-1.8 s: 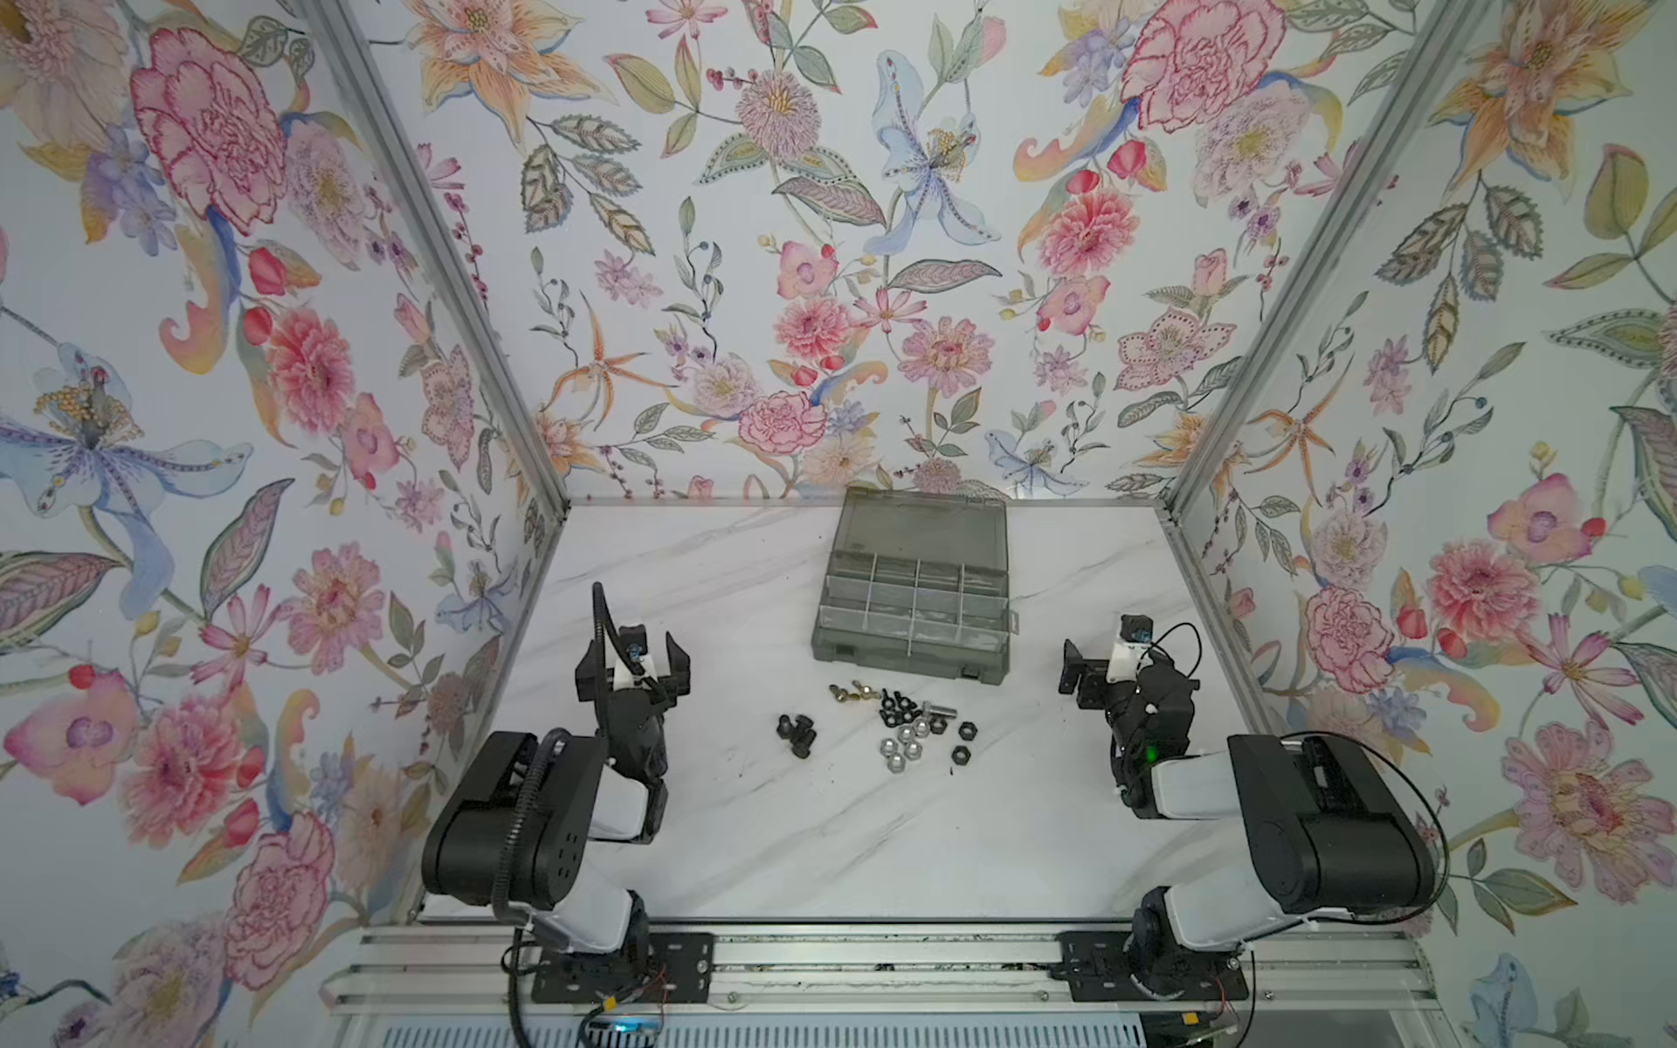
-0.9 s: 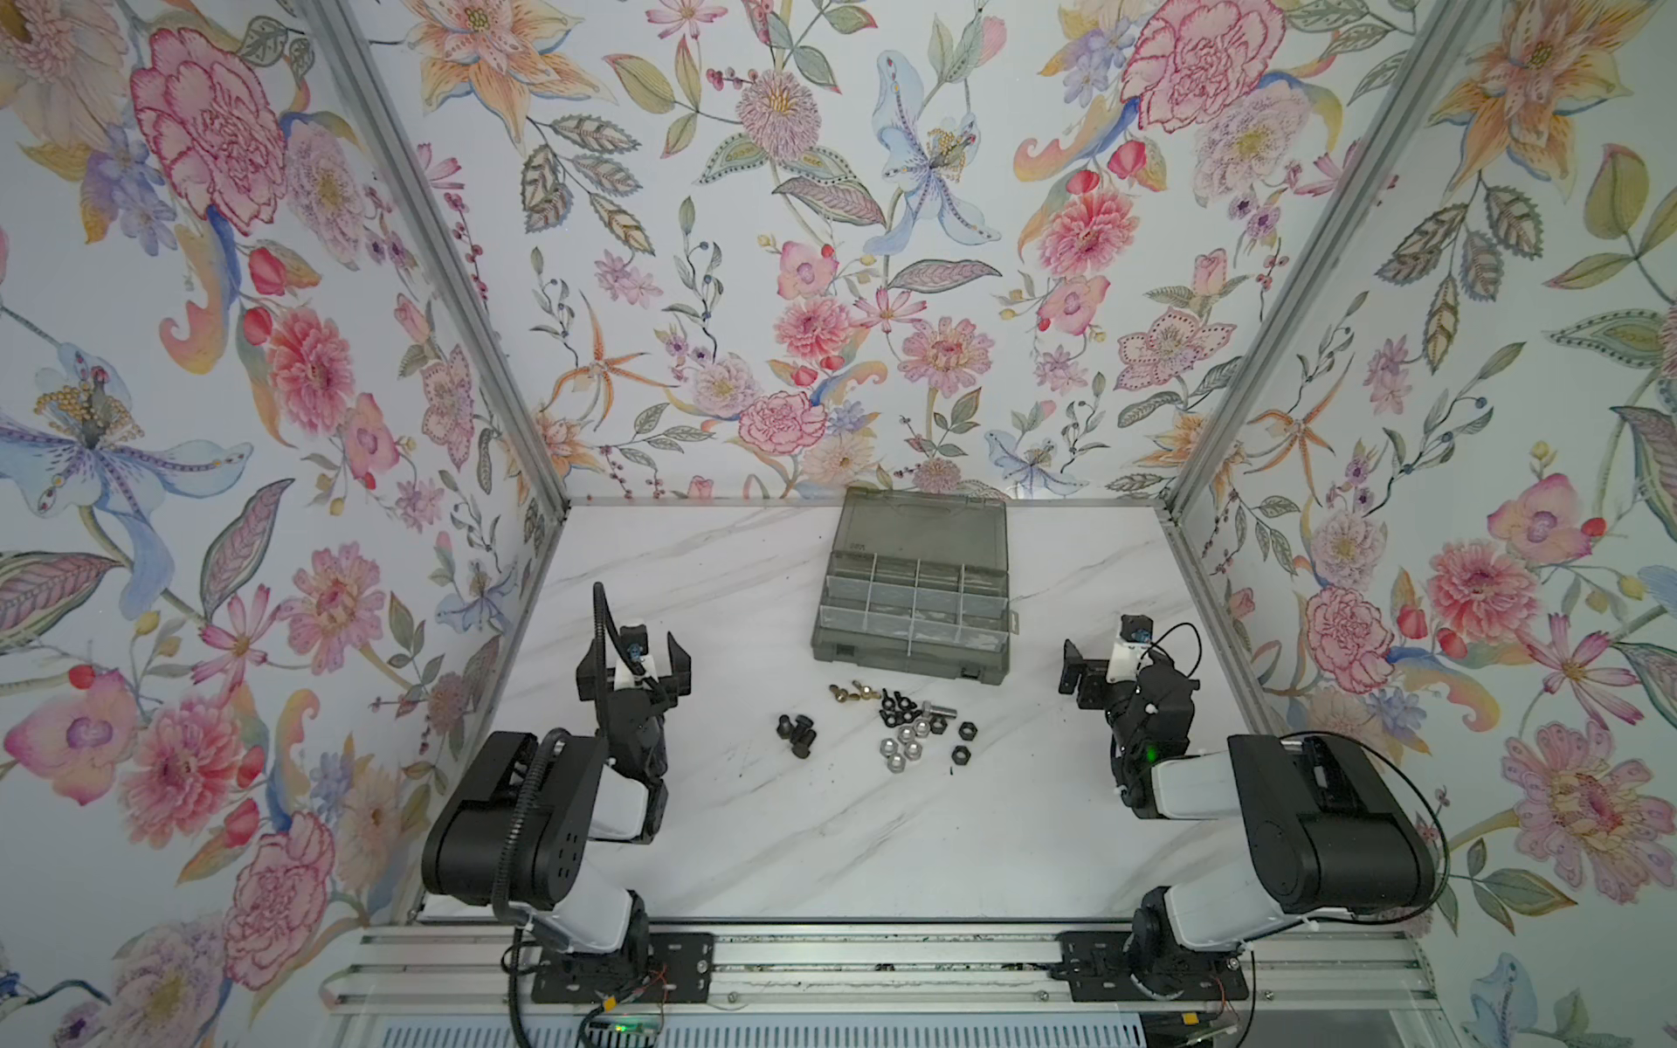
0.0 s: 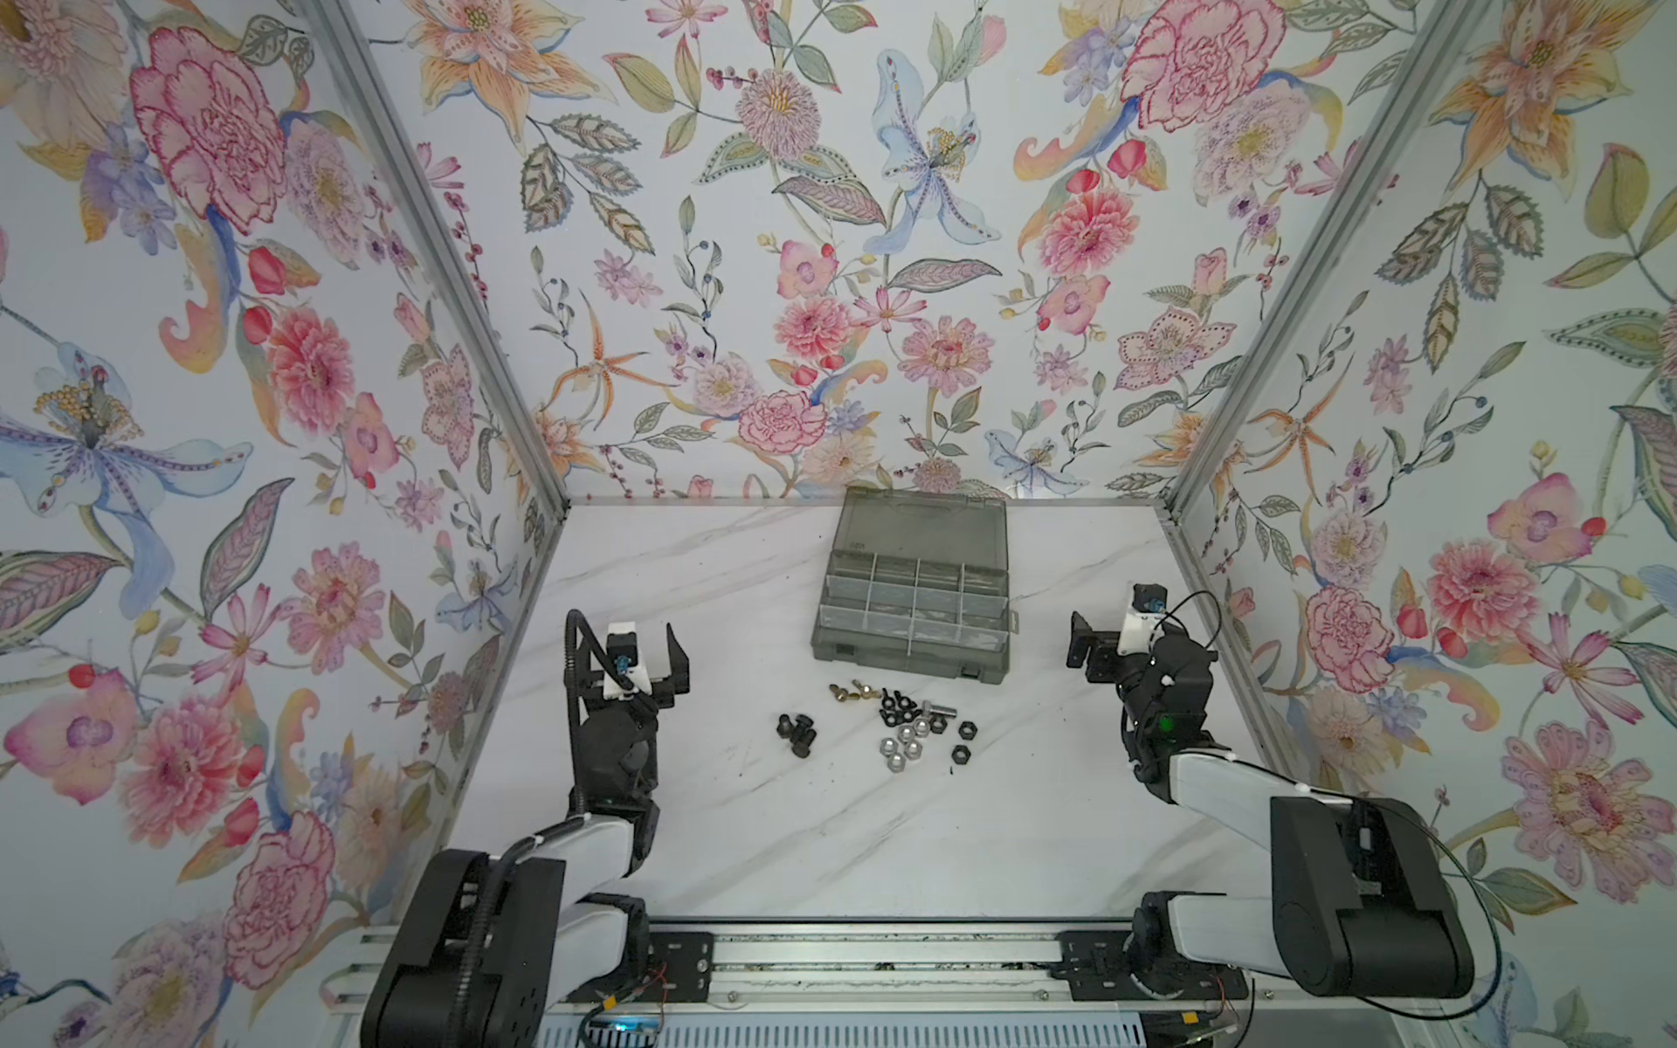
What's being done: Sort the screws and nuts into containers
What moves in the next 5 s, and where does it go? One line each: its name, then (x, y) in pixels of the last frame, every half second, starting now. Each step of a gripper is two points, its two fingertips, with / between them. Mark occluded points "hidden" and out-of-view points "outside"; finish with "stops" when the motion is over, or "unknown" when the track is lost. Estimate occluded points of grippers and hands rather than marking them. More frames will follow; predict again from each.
left gripper: (584, 629)/(668, 624) (637, 603)/(713, 595) (710, 622)/(750, 614) (756, 637)/(774, 629) (759, 644)/(778, 637) stops
right gripper: (1074, 610)/(1148, 618) (933, 605)/(969, 647) (889, 653)/(925, 683) (862, 683)/(896, 706) (863, 690)/(889, 707) (865, 693)/(886, 707) (863, 692)/(884, 705) stops

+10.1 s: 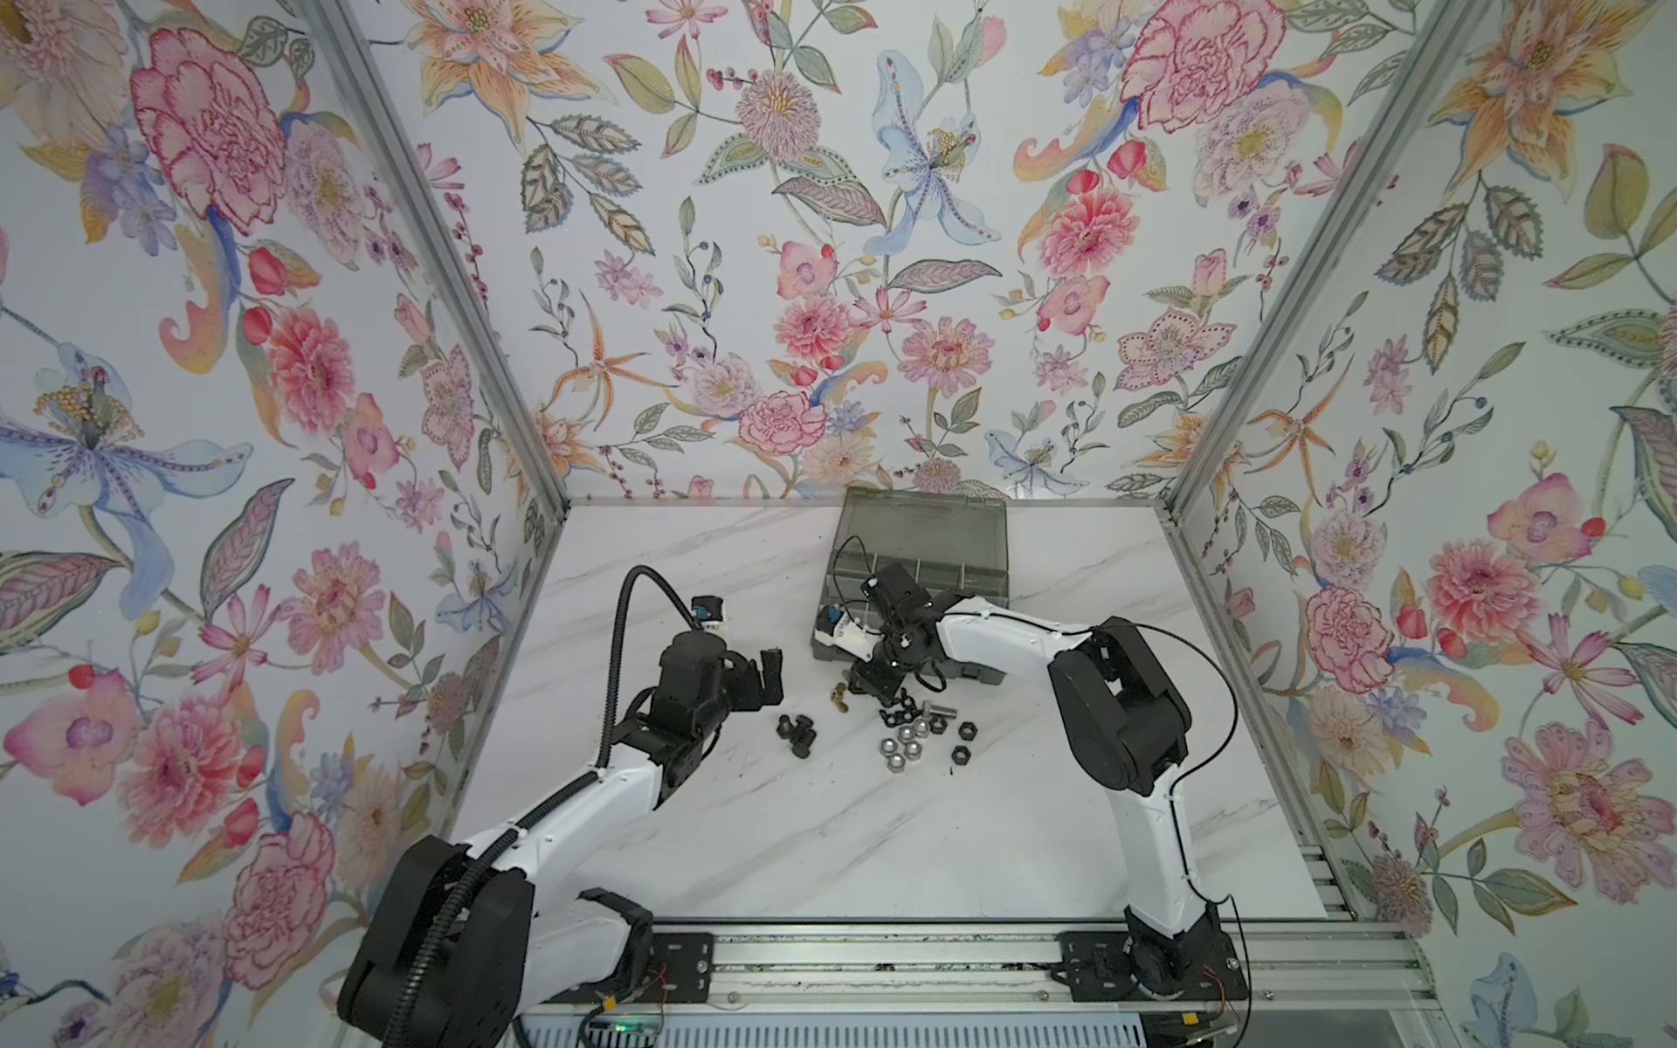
right gripper: (849, 684)/(857, 692) (852, 600)/(859, 608) (845, 583)/(853, 590) (844, 581)/(852, 589) (844, 582)/(852, 589) (844, 582)/(852, 589) (844, 582)/(852, 589) (844, 595)/(852, 603) (838, 603)/(854, 617) (833, 646)/(854, 661) (828, 677)/(850, 694)

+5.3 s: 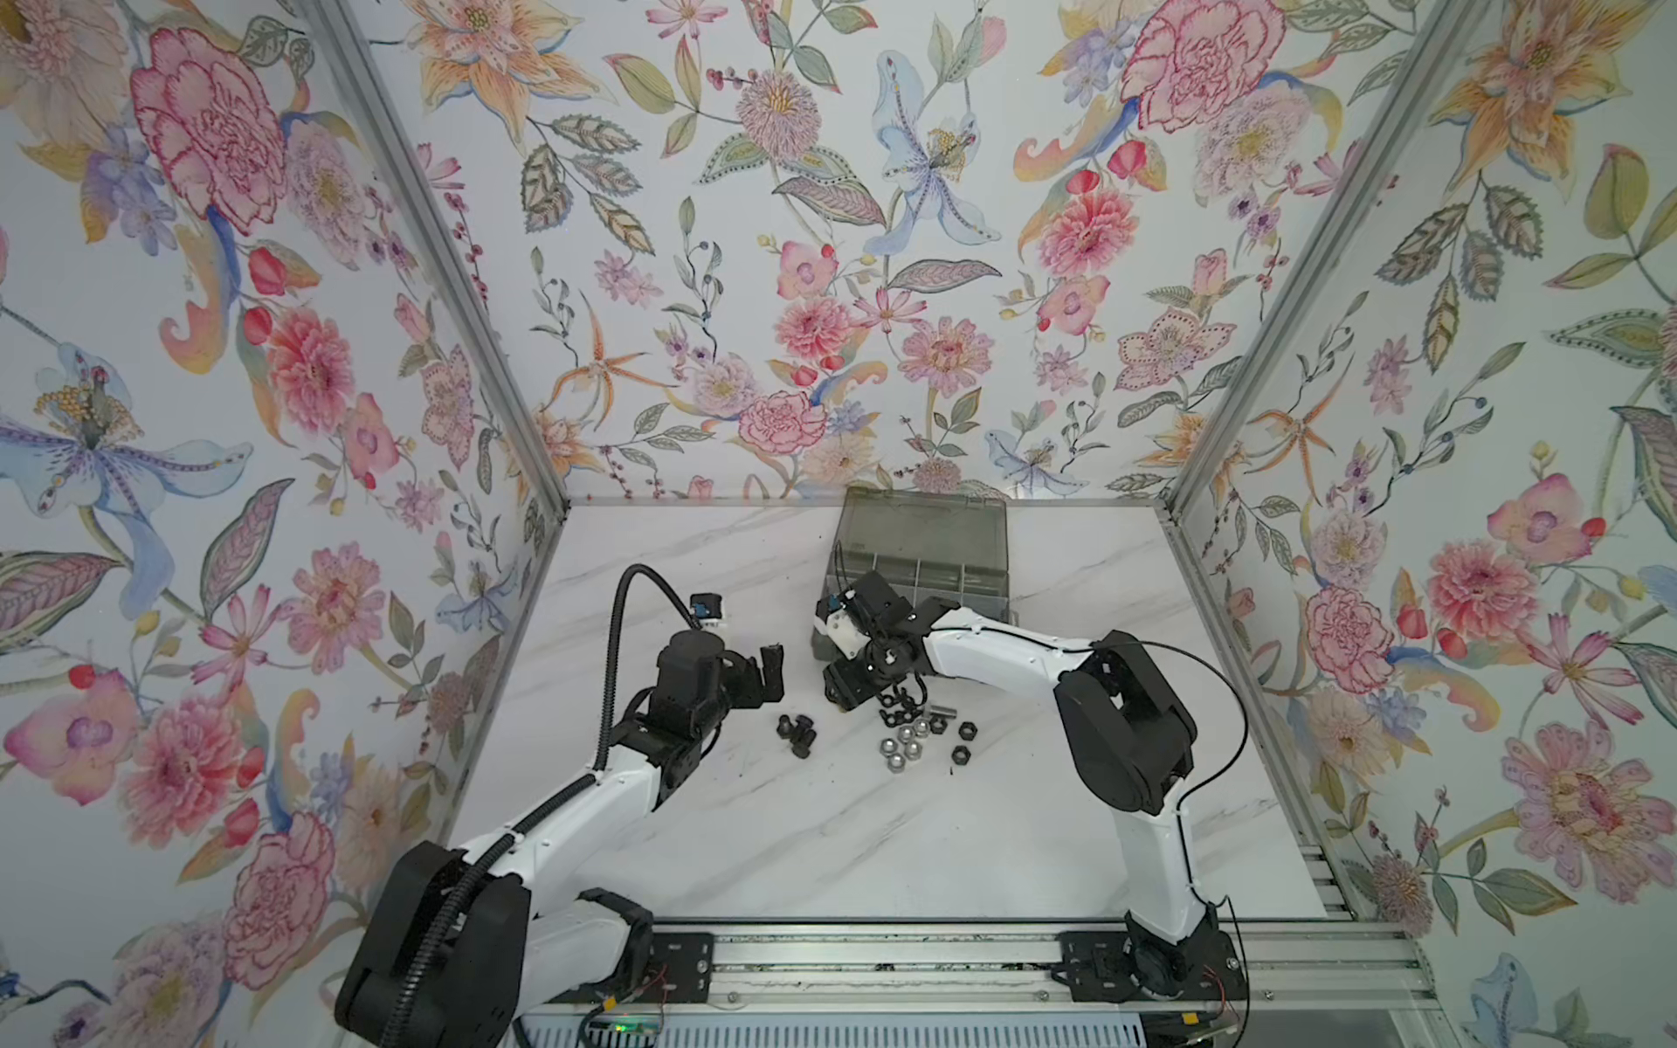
brass wing nut: (838, 697) hidden hidden hidden hidden hidden hidden hidden hidden hidden (838, 603)
right gripper: (825, 692)/(846, 710) (826, 697)/(841, 712) (832, 698)/(841, 710) (836, 695)/(844, 705) (842, 651)/(850, 662) (846, 597)/(854, 607) (843, 593)/(851, 603) (841, 589)/(849, 600) (840, 588)/(851, 601) (844, 606)/(864, 624) (855, 657)/(881, 676)

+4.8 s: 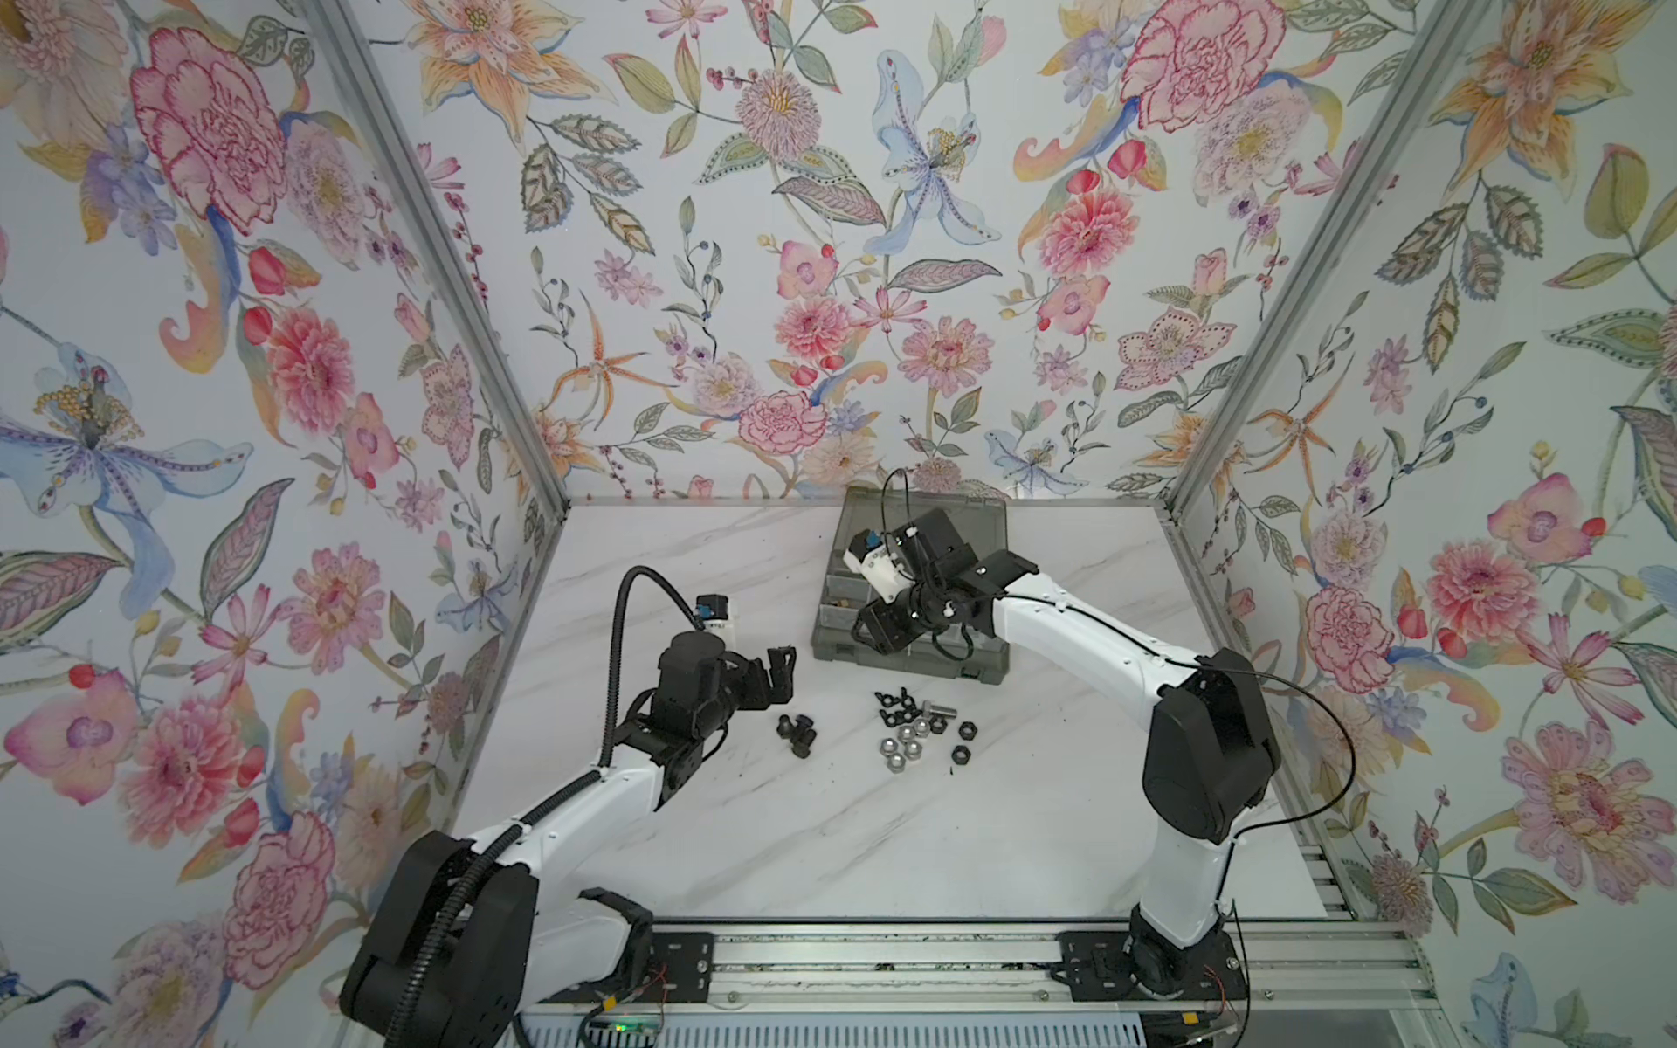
black wing nut: (886, 700) (886, 700) (886, 700) (886, 700) (886, 700) (885, 700) (883, 700) (883, 700) (886, 684) (899, 605) (892, 597)
right gripper: (852, 634)/(878, 655) (859, 692)/(886, 707) (873, 671)/(896, 689) (871, 674)/(894, 693) (867, 682)/(891, 700) (867, 686)/(890, 704) (868, 697)/(885, 709) (873, 700)/(883, 707) (876, 683)/(886, 691) (891, 601)/(901, 611) (886, 592)/(897, 602)

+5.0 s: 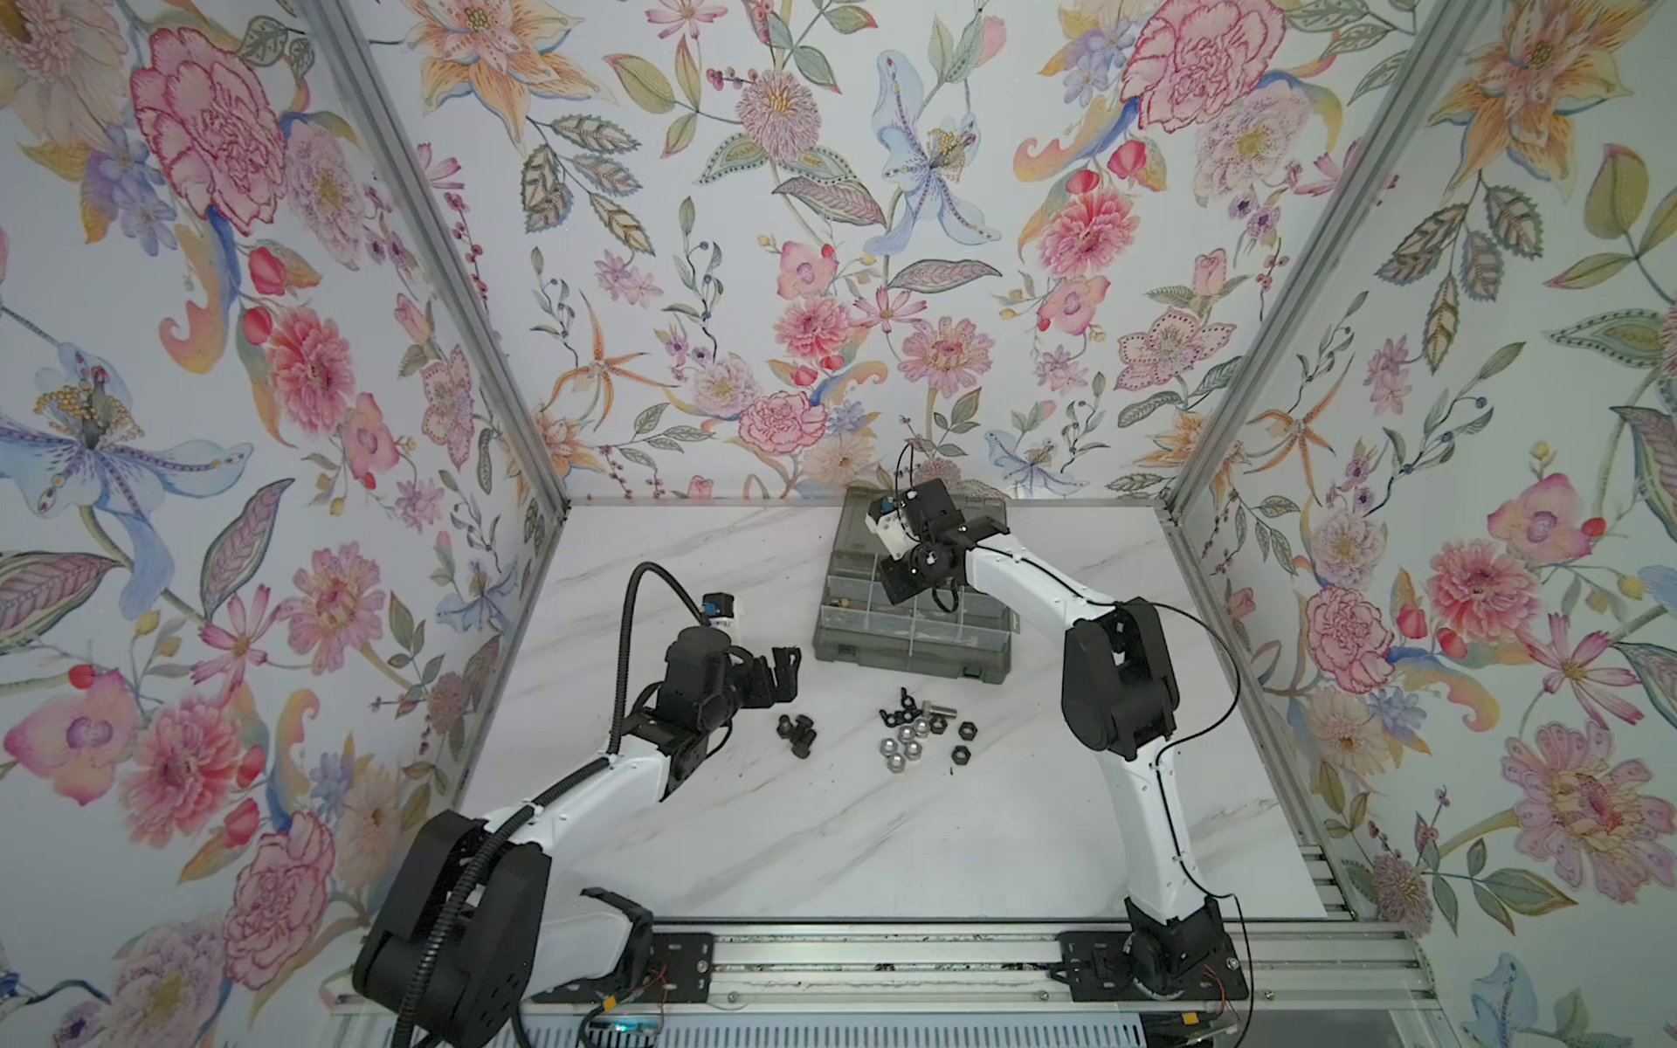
black wing nut: (894, 715) (894, 715) (894, 715) (894, 715) (894, 715) (890, 718) (886, 719) (888, 694) (886, 583) (888, 603) hidden
right gripper: (886, 592)/(896, 603) (885, 599)/(898, 611) (883, 605)/(901, 617) (878, 678)/(899, 693) (869, 712)/(892, 725) (868, 718)/(891, 731) (875, 716)/(888, 727) (878, 689)/(891, 699) (878, 575)/(888, 588) (880, 597)/(891, 608) (880, 597)/(896, 613)

